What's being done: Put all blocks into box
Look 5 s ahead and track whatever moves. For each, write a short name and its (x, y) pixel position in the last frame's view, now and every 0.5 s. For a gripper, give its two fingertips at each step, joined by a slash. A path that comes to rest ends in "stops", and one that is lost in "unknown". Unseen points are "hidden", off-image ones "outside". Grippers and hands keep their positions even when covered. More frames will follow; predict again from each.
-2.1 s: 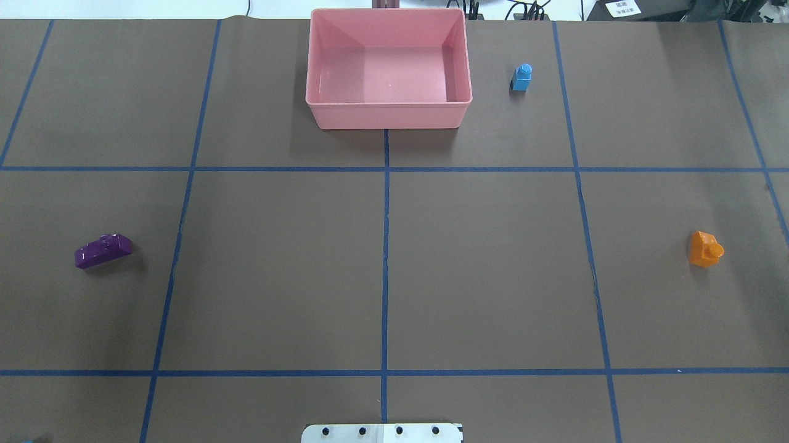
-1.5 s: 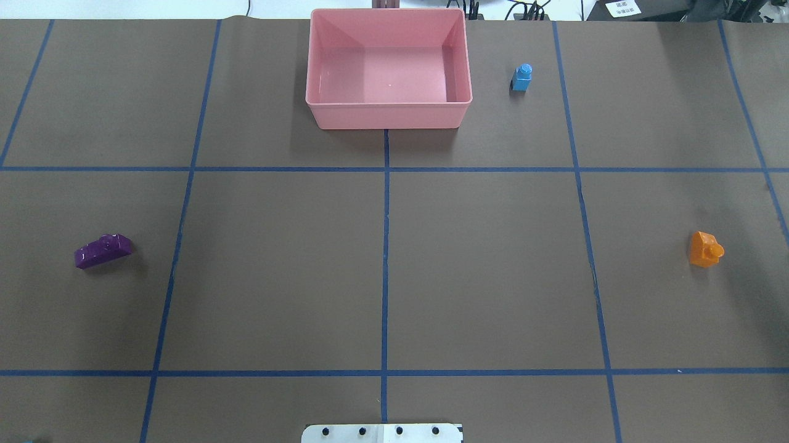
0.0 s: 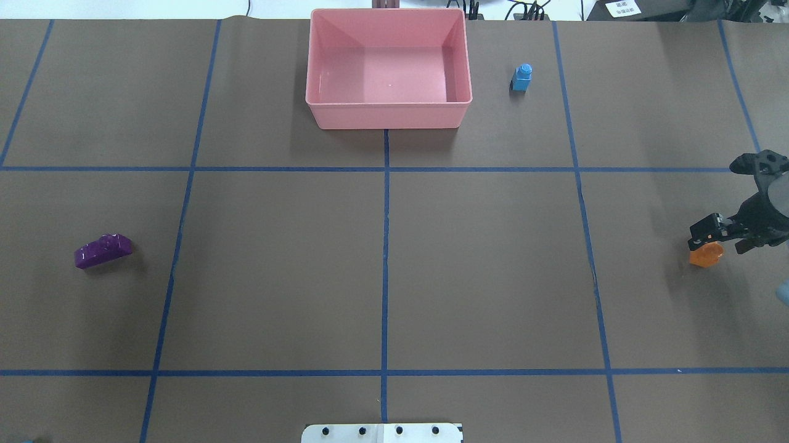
orange block: (705, 250) (711, 229) (716, 209) (700, 170) (625, 117) (502, 69) (460, 38) (444, 36) (415, 41) (401, 51) (398, 75)
robot's left gripper: outside outside outside outside outside/(17, 208) (15, 214)/(46, 238) (53, 232)/(82, 262) (79, 237)/(106, 266) (82, 238)/(109, 266) (88, 235)/(114, 263) (96, 230)/(123, 257)
robot's right gripper: (692, 251)/(736, 254) (696, 258)/(716, 259) (702, 231)/(719, 232) (682, 172)/(699, 175) (598, 118)/(617, 123) (487, 72)/(505, 79) (448, 42)/(465, 50) (419, 37)/(435, 45) (396, 51)/(412, 56) (395, 48)/(413, 53) (381, 34)/(422, 48)

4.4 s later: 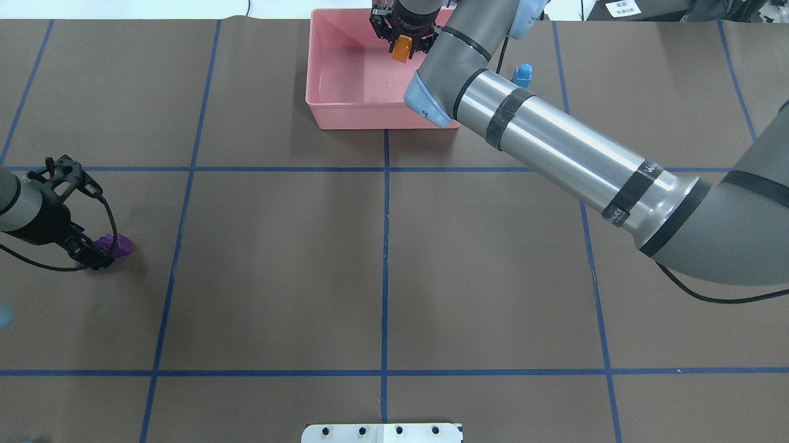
orange block: (402, 47) (399, 72) stops
purple block: (104, 251) (104, 251) (104, 251) (104, 252) (107, 249) (152, 196) (241, 97) (309, 8) (322, 11) (336, 30) (354, 76)
robot's left gripper: (86, 235)/(113, 264) (96, 230)/(123, 258) (99, 235)/(121, 257) (104, 243)/(115, 254) (100, 246)/(112, 256) (145, 188)/(161, 193) (258, 68)/(277, 66) outside (323, 9)/(339, 7) (336, 31)/(352, 28) (334, 33)/(363, 29)
robot's right gripper: (395, 49)/(412, 54) (382, 37)/(421, 50) (381, 26)/(424, 41) (380, 21)/(424, 36) outside/(432, 18) (448, 9)/(497, 18) (529, 36)/(576, 31) (545, 56)/(588, 48) (534, 70)/(575, 61) (506, 73)/(546, 65) (509, 78)/(548, 70)

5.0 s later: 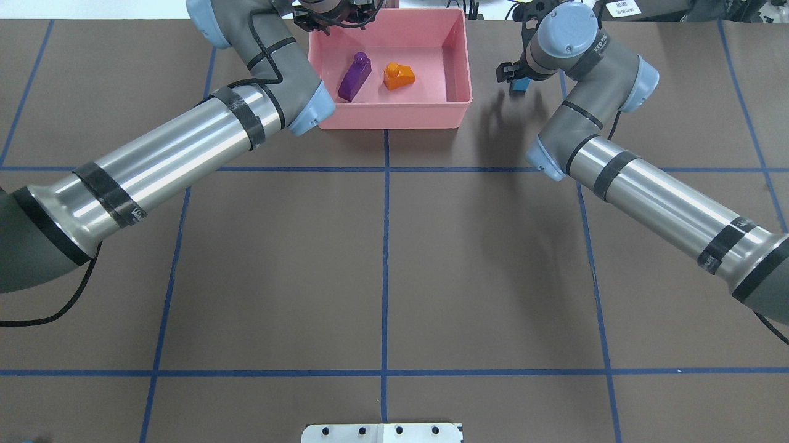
small blue block: (521, 78) (521, 78) (513, 50) (481, 17) hidden hidden hidden hidden (444, 74) stops
robot's left gripper: (335, 34)/(362, 30) (331, 24)/(376, 17) (326, 13)/(374, 4) (221, 27)/(274, 22) (69, 132)/(126, 141) outside/(51, 244) outside/(20, 343) outside/(34, 422) outside outside outside
robot's right gripper: (509, 78)/(548, 70) (513, 79)/(531, 75) (506, 54)/(521, 51) (460, 5)/(478, 5) (412, 22)/(428, 22) (403, 33)/(428, 34) (392, 4)/(440, 8) (450, 19)/(507, 20) (582, 87)/(646, 78) (636, 124)/(699, 115) (660, 135)/(723, 122)

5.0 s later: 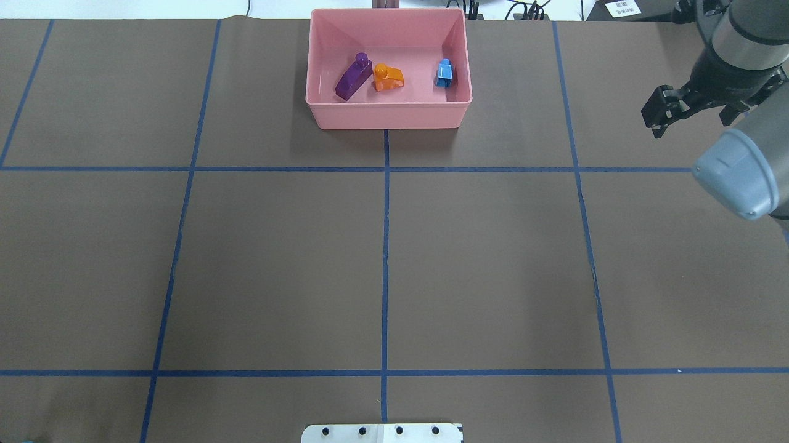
long blue block: hidden hidden hidden hidden hidden (39, 440) (57, 399) (88, 310) (134, 209) (199, 110) (238, 39)
robot's left gripper: outside outside outside outside outside outside (34, 429)/(52, 433) (83, 309)/(100, 311) (143, 196)/(161, 196) (193, 109)/(212, 106) (233, 33)/(253, 28)
robot's right gripper: (657, 134)/(721, 122) (677, 143)/(741, 130) (706, 161)/(770, 145) (722, 171)/(786, 154) (724, 173)/(788, 156) (762, 187)/outside outside outside outside outside outside

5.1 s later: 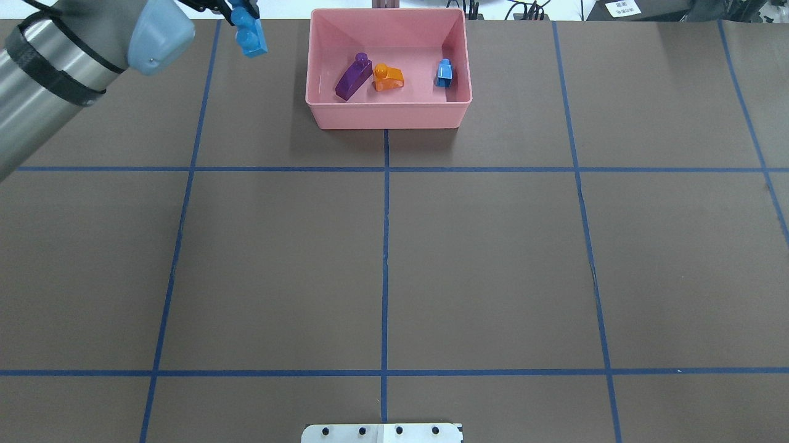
long blue block: (247, 25) (263, 6) (265, 3) (299, 8) (333, 13) (356, 76) (349, 94) stops
green block: hidden hidden hidden hidden hidden hidden hidden hidden (627, 64) (472, 38) (442, 60)
robot's left gripper: (238, 24)/(258, 18) outside outside outside (324, 8)/(340, 2) (346, 38)/(382, 26) (323, 24)/(370, 7) (213, 30)/(266, 24) (81, 68)/(137, 73) (17, 110)/(74, 120) outside/(52, 131)
robot's right gripper: outside outside outside outside outside outside outside (727, 86)/(751, 90) (536, 50)/(555, 53) (451, 35)/(468, 37) (422, 35)/(449, 37)

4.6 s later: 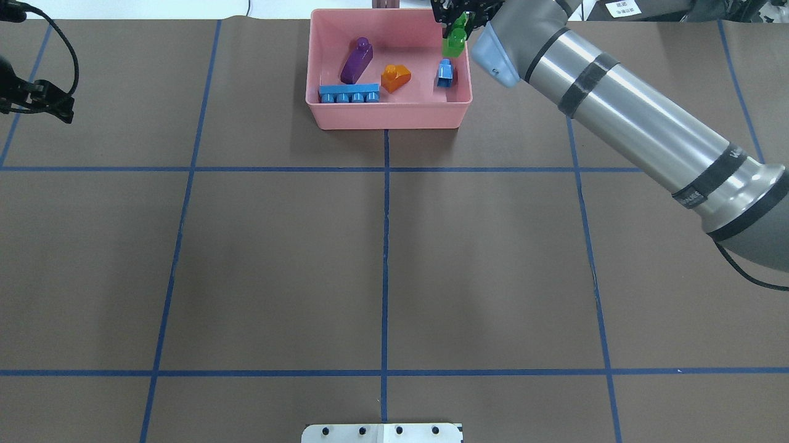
green block: (456, 36) (440, 63) (425, 89) stops
robot's left gripper: (15, 111)/(71, 121) outside/(50, 131) outside/(34, 133) outside outside outside outside outside outside outside outside
robot's right gripper: (446, 36)/(463, 37) (420, 34)/(450, 36) (451, 3)/(499, 6) (633, 49)/(683, 43) (774, 124)/outside outside outside outside outside outside outside

